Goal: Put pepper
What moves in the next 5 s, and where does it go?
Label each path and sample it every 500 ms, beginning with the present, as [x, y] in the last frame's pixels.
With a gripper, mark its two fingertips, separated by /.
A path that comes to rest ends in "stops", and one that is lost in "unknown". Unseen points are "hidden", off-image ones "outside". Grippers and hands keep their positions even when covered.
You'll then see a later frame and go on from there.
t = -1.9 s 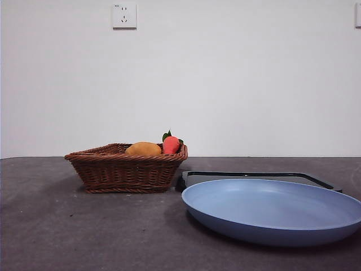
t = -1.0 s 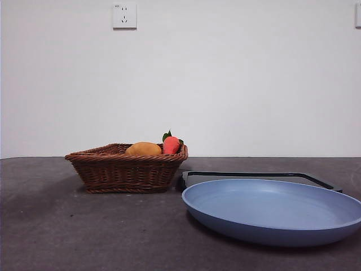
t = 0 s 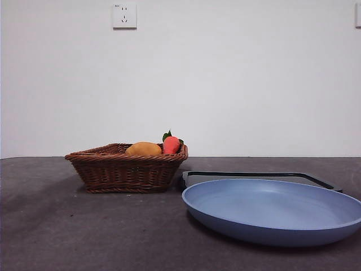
blue plate: [274, 212] [274, 212] [274, 212] [269, 212] [281, 142] [295, 88] [301, 69] [302, 67] [301, 67] [292, 66] [273, 114]
green pepper: hidden hidden hidden hidden hidden hidden hidden hidden hidden [142, 134] [194, 81]
left gripper: outside outside outside outside [22, 58]/[55, 30] [94, 96]/[127, 86] [118, 153]/[150, 151] [117, 167]/[147, 166] [130, 168]/[147, 167] [135, 141]/[152, 142] [185, 84]/[207, 82]
right gripper: outside [324, 175]/[357, 183] [322, 201]/[346, 200] [325, 205]/[335, 203] [342, 129]/[348, 129] outside outside outside outside [356, 55]/[360, 59] [332, 107]/[338, 109]

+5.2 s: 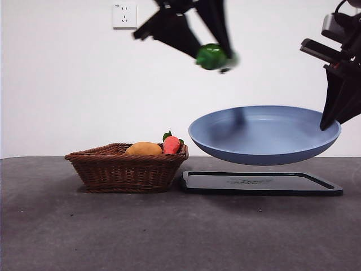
blue plate: [265, 135] [260, 131] [260, 131] [262, 131] [268, 153] [262, 172] stops
green pepper: [217, 58] [248, 121] [248, 124] [253, 124] [262, 149] [257, 170] stops
left gripper: [206, 61]/[231, 58] [239, 124]/[259, 128] [230, 127]/[257, 131] [223, 63]/[247, 56] outside outside outside outside outside outside outside
right gripper: [322, 130]/[328, 131] [319, 129]/[325, 132] [320, 129]/[327, 132] [322, 130]/[327, 136] [319, 151]/[323, 157] [309, 166]/[316, 171] [305, 146]/[323, 153] outside outside outside outside

